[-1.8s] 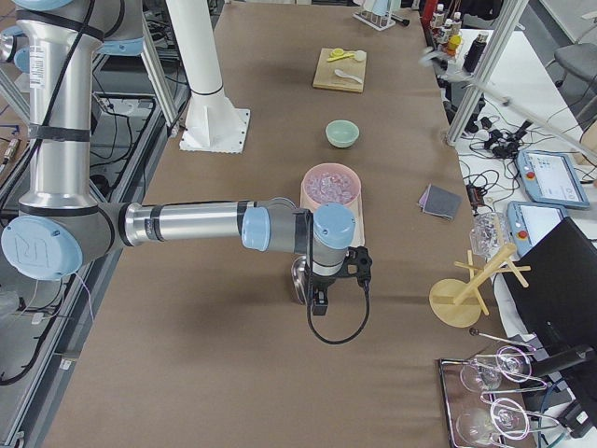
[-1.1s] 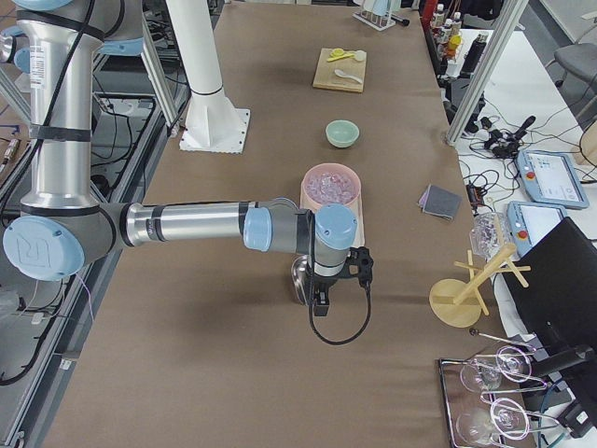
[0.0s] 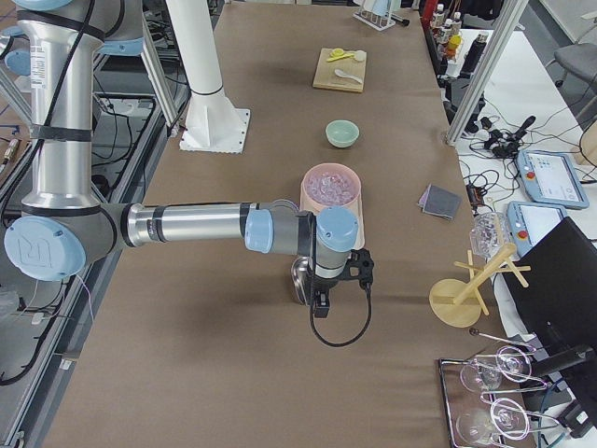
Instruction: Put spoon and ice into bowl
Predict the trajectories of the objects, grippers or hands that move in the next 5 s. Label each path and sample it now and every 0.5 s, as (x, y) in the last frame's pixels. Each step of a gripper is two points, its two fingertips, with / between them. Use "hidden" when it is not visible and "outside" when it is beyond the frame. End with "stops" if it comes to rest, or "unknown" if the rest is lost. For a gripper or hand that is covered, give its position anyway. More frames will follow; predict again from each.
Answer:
robot's left gripper: outside/(334, 0) outside/(334, 1) outside outside/(349, 6) (360, 30)/(353, 36) (355, 60)/(348, 67) (353, 71)/(346, 78) (351, 76)/(348, 80) (351, 77)/(348, 80) (350, 78)/(350, 78) (353, 67)/(352, 67)
robot's right gripper: (317, 278)/(318, 311) (318, 277)/(319, 310) (322, 273)/(325, 306) (345, 258)/(354, 289) (356, 243)/(368, 272) (363, 227)/(372, 255) (366, 218)/(374, 246) (366, 215)/(373, 243) (365, 213)/(372, 240) (366, 205)/(372, 232) (367, 191)/(372, 217)

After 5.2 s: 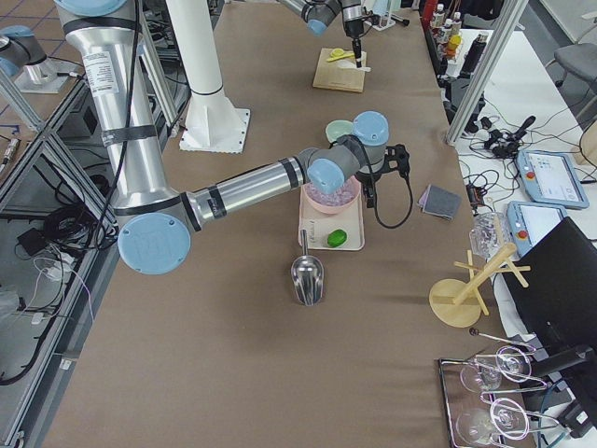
white spoon: (354, 66) (353, 85) (353, 100) (354, 107) (355, 113) (355, 115) (356, 117) (357, 119) (358, 120) (358, 123) (354, 128)
robot's left gripper: (357, 68)/(357, 68) (354, 90)/(354, 90) (356, 100)/(356, 100) (354, 107)/(355, 107) (361, 112)/(361, 112) (362, 115)/(363, 115) stops
robot's right gripper: (364, 179)/(369, 204) (353, 157)/(358, 179) (348, 154)/(343, 175) (347, 159)/(335, 174) (342, 161)/(329, 174) (338, 167)/(325, 180) (336, 171)/(324, 183) (332, 174)/(320, 186) (328, 174)/(316, 186) (327, 177)/(317, 188) (325, 182)/(321, 187)

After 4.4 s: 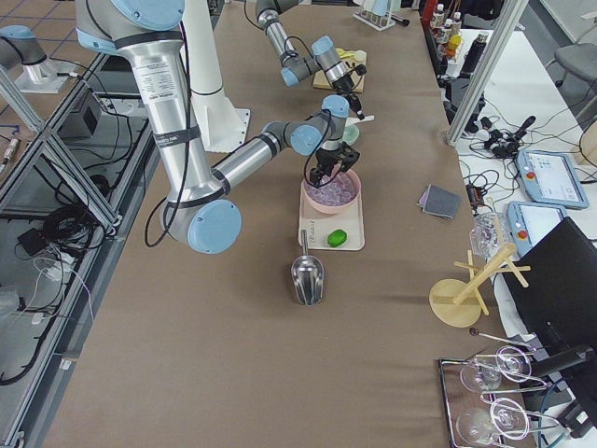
white spoon: (358, 121) (355, 127) (352, 133) hidden hidden (351, 134) (351, 134) (351, 134) hidden hidden (351, 134)
clear ice cube: (319, 184) (321, 182) (324, 181) (331, 162) (337, 140) (338, 130) (337, 134) (336, 137) hidden hidden (336, 137)
robot's left gripper: (361, 119)/(362, 119) (361, 119)/(361, 119) (359, 113)/(361, 114) (360, 96)/(362, 97) (367, 49)/(363, 53) (367, 11)/(362, 15) (363, 2)/(359, 6) (361, 2)/(355, 7) (356, 3)/(351, 9) (348, 5)/(343, 11) (339, 1)/(335, 8)
robot's right gripper: (327, 176)/(316, 187) (325, 182)/(320, 187) (328, 181)/(324, 185) (339, 156)/(335, 160) (346, 127)/(343, 132) (345, 123)/(343, 129) (342, 120)/(340, 126) (339, 108)/(336, 126) (336, 129)/(339, 149) (348, 187)/(356, 211) (348, 257)/(358, 287)

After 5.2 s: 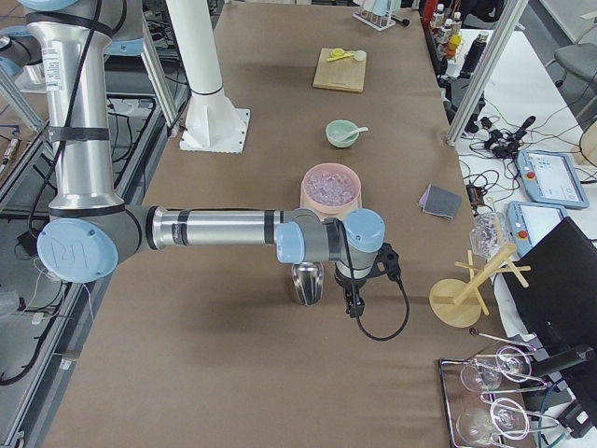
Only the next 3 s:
robot's left gripper: outside/(332, 5) outside outside stops
robot's right gripper: (340, 280)/(350, 311) (321, 307)/(327, 340) (314, 310)/(317, 343) (318, 294)/(319, 328) (314, 282)/(314, 315) stops

